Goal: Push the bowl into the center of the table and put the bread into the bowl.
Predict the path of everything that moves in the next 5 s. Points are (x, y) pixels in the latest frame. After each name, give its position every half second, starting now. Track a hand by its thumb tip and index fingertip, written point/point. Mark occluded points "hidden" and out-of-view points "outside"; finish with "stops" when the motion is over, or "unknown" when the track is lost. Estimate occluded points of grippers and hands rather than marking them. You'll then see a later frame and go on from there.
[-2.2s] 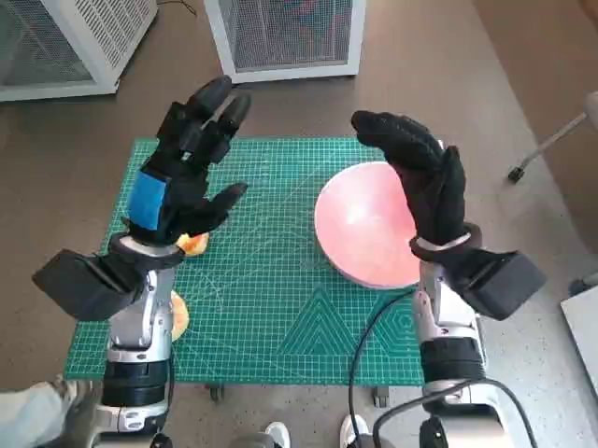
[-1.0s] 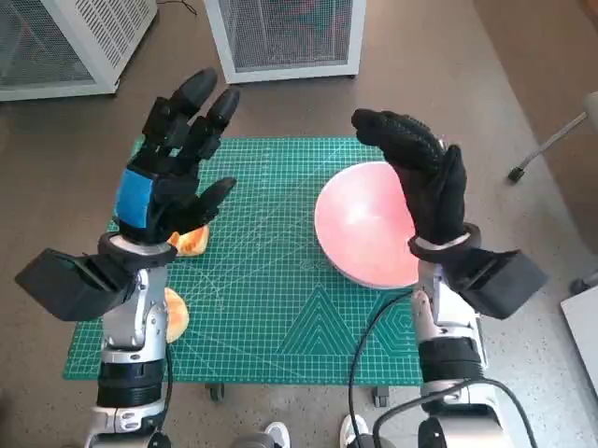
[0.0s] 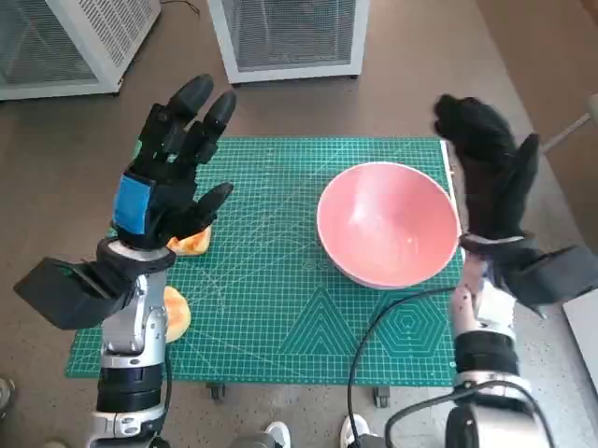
pink bowl: (385, 225) (385, 225) (385, 225) (375, 226) (357, 228) (340, 229) (326, 231) (313, 233) (300, 235) stops
hand on the left: (231, 186)/(208, 77) (231, 188)/(208, 80) (232, 190)/(208, 83) (230, 192)/(205, 85) (226, 194)/(201, 88) (222, 196)/(196, 90) (217, 197)/(189, 91) (212, 197)/(182, 92) (206, 198)/(175, 93) (209, 198)/(177, 94) (212, 197)/(181, 95)
hand on the right: (534, 135)/(443, 98) (536, 144)/(462, 118) (537, 153)/(480, 138) (517, 154)/(470, 146) (484, 150)/(439, 145) (451, 146)/(409, 145) (431, 144)/(390, 145) (414, 142)/(374, 145) (396, 140)/(359, 145) (433, 115)/(375, 104) (468, 106)/(388, 77)

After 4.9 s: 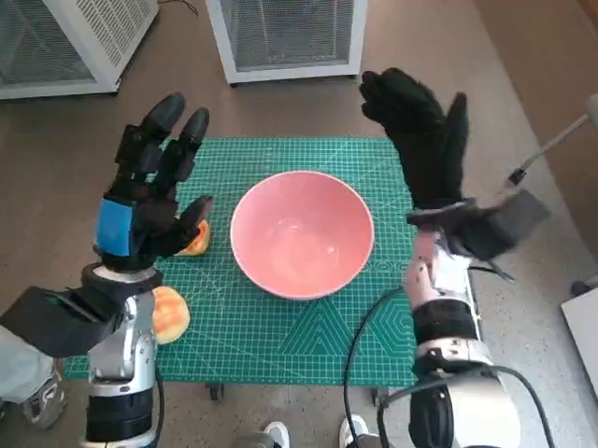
hand on the left: (210, 198)/(179, 95) (220, 194)/(190, 91) (223, 192)/(195, 88) (220, 192)/(194, 86) (186, 211)/(178, 107) (156, 235)/(163, 146) (152, 250)/(166, 175) (159, 252)/(172, 182) (170, 253)/(184, 190) (180, 254)/(196, 202) (183, 253)/(201, 209)
hand on the right: (462, 94)/(388, 71) (492, 141)/(387, 104) (504, 161)/(385, 121) (505, 169)/(383, 127) (504, 172)/(384, 128) (503, 171)/(386, 128) (498, 171)/(384, 129) (497, 171)/(382, 131) (499, 171)/(384, 131) stops

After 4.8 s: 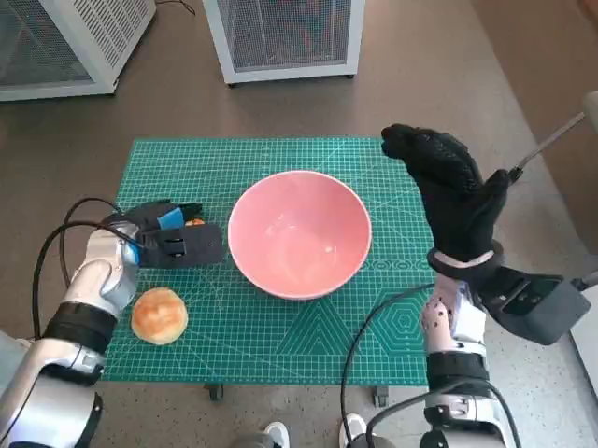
oblong bread roll: (176, 234) (176, 234) (175, 229) (179, 220) (200, 194) (244, 196) (273, 213) (283, 223) (300, 229) (304, 239) (305, 241)
hand on the left: (183, 254)/(201, 208) (182, 251)/(201, 211) (183, 248)/(200, 207) (186, 240)/(206, 201) (201, 217)/(231, 180) (237, 221)/(283, 181) (263, 236)/(314, 200) (271, 248)/(323, 212) (266, 252)/(323, 199) (238, 256)/(294, 178) (188, 284)/(232, 186)
hand on the right: (503, 171)/(386, 131) (505, 172)/(387, 131) (506, 172)/(388, 130) (507, 170)/(389, 129) (506, 172)/(387, 131) (503, 173)/(385, 134) (505, 173)/(386, 134) (506, 174)/(387, 136) (504, 175)/(387, 136) (501, 178)/(384, 140) (498, 183)/(380, 145)

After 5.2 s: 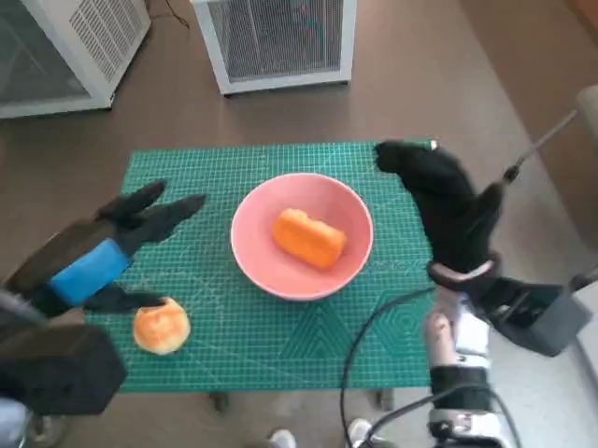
oblong bread roll: (309, 238) (318, 230) stops
round bread bun: (160, 315) (160, 315) (160, 315) (160, 315) (160, 315) (160, 315) (160, 315) (159, 308) (156, 288) (153, 269) (182, 252)
hand on the left: (165, 301)/(205, 198) (125, 347)/(169, 243) (129, 365)/(174, 263) (145, 365)/(188, 270) (154, 355)/(195, 265) (160, 348)/(197, 264) (163, 344)/(195, 279) (162, 332)/(192, 285) (156, 313)/(188, 268) (151, 294)/(183, 252) (177, 276)/(212, 238)

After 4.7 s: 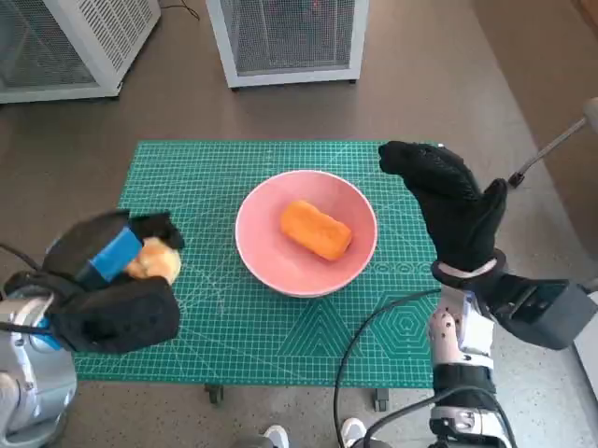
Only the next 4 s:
round bread bun: (151, 261) (202, 246) (252, 230) (303, 215) (299, 222) (292, 236) (283, 260) stops
hand on the left: (149, 287)/(181, 245) (197, 269)/(233, 233) (245, 252)/(284, 221) (292, 235)/(335, 208) (287, 240)/(339, 197) (284, 244)/(336, 178) (278, 226)/(297, 122) (254, 195)/(241, 72) (240, 182)/(214, 52)
hand on the right: (501, 180)/(382, 147) (503, 182)/(384, 149) (505, 184)/(387, 150) (507, 187)/(389, 151) (509, 189)/(391, 151) (510, 190)/(393, 150) (515, 176)/(395, 137) (524, 145)/(398, 104) (529, 122)/(397, 80)

